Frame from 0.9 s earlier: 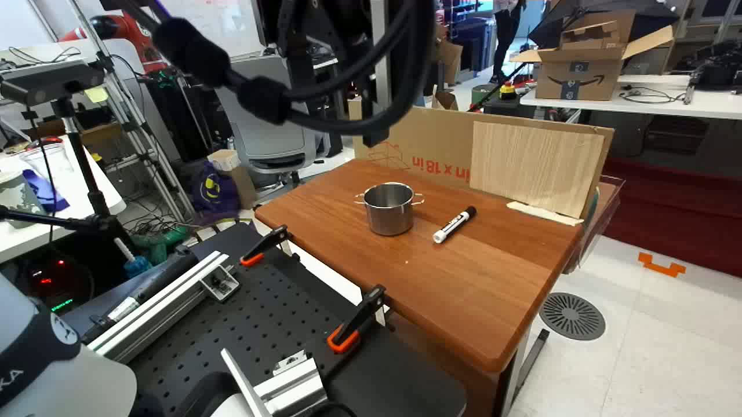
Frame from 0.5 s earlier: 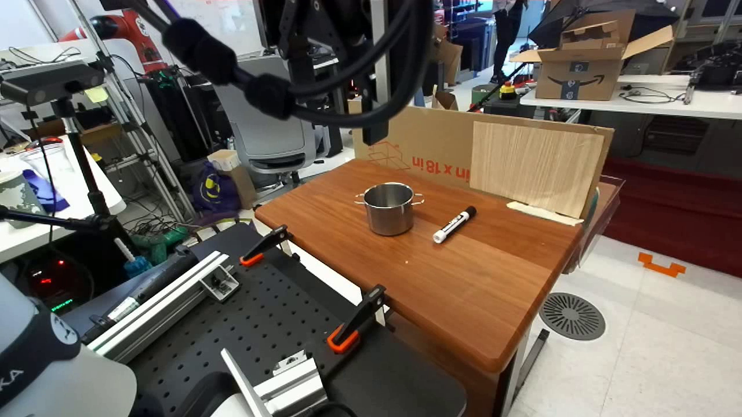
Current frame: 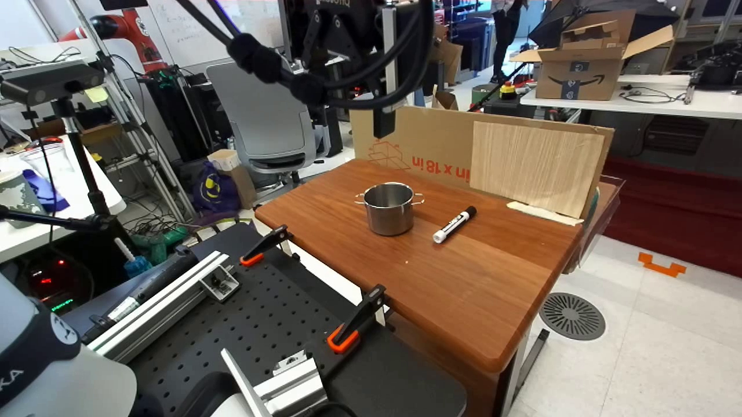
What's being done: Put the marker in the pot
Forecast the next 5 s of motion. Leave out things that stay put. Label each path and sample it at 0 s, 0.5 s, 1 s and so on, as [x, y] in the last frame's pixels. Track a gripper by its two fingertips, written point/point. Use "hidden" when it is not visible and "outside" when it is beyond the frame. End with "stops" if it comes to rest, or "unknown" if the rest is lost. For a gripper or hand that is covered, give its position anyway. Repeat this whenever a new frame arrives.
black and white marker: [454, 225] [454, 225] [454, 225] [454, 225] [454, 225] [454, 225] [454, 225] [455, 217] [456, 205] [455, 193] [443, 179]
gripper: [384, 135]/[326, 108] [422, 111]/[372, 96] [466, 130]/[418, 115] [470, 178]/[428, 162] [484, 200]/[444, 185] [474, 223]/[438, 207] [479, 219]/[448, 206] [472, 216]/[462, 211] [472, 213]/[464, 210] [480, 181]/[471, 178] [458, 156]/[449, 154]

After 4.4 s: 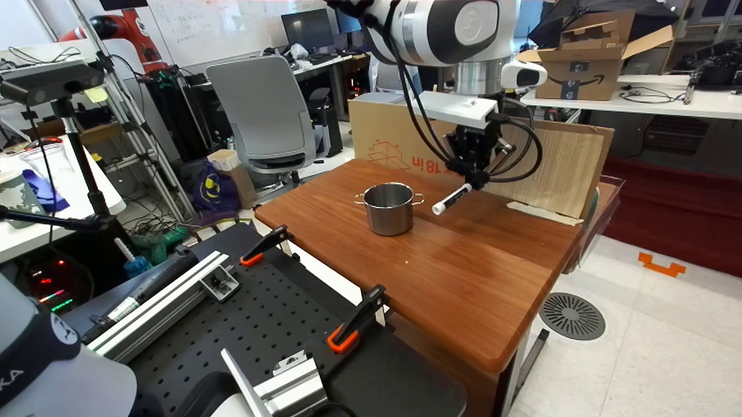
black and white marker: [457, 196] [446, 182] [434, 168] [425, 158] [421, 158] [409, 164] [398, 176] [394, 188] [394, 197] stops
gripper: [479, 189]/[471, 186] [463, 159]/[454, 157] [455, 139]/[447, 136] [454, 136]/[447, 134] [457, 133]/[449, 131] [431, 144]/[425, 142] [419, 157]/[412, 155] [417, 171]/[411, 169] [418, 180]/[407, 177] [424, 180]/[398, 172] [428, 160]/[399, 153]

